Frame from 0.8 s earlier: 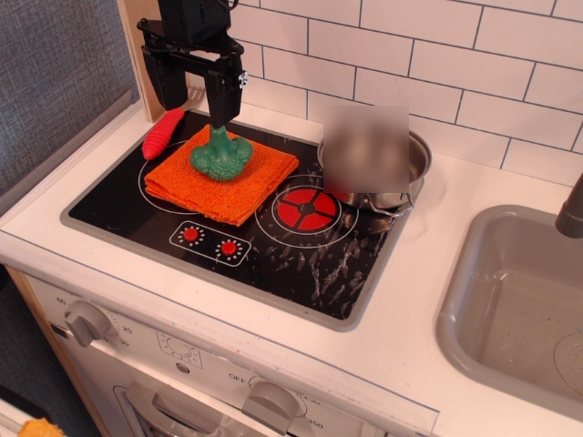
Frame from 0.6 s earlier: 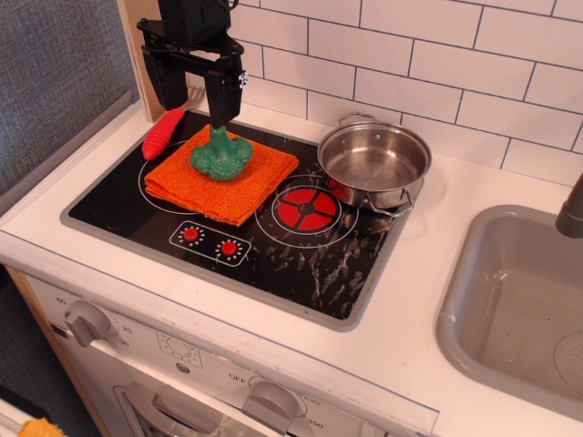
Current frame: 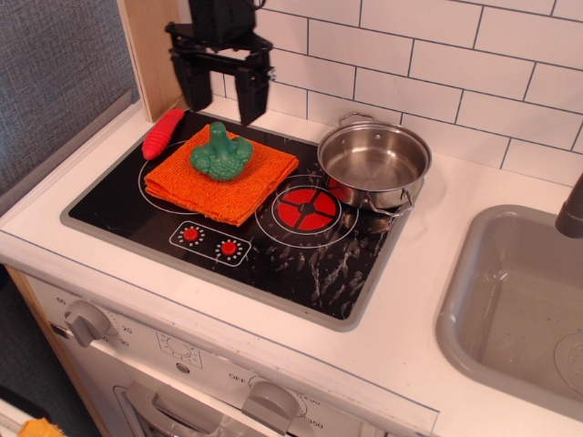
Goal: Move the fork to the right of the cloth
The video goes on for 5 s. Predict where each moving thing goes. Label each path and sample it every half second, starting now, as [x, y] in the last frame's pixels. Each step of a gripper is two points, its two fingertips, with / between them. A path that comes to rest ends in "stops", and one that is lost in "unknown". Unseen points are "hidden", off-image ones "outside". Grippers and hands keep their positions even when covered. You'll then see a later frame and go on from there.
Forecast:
red-handled fork: [170, 124] [170, 124] [170, 124] [171, 109] [172, 86] [173, 62] [216, 61] [264, 147] [279, 198] [270, 211] [245, 214]
black robot gripper: [198, 109]/[250, 123] [123, 117]/[175, 125] [118, 131]/[174, 142] [120, 122]/[173, 134] [128, 98]/[172, 108] [136, 74]/[172, 83] [180, 78]/[209, 86] [215, 160]/[249, 174] [229, 214]/[262, 232] [216, 227]/[249, 247] [194, 232]/[227, 250]

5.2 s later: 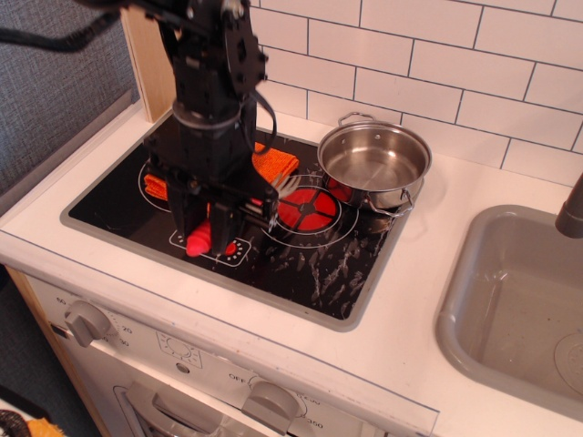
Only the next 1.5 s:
red-handled fork: [235, 217] [254, 232] [261, 247] [261, 247]
black robot gripper: [186, 235]/[219, 253] [203, 251]/[238, 269] [208, 257]/[260, 278] [191, 221]/[251, 249]

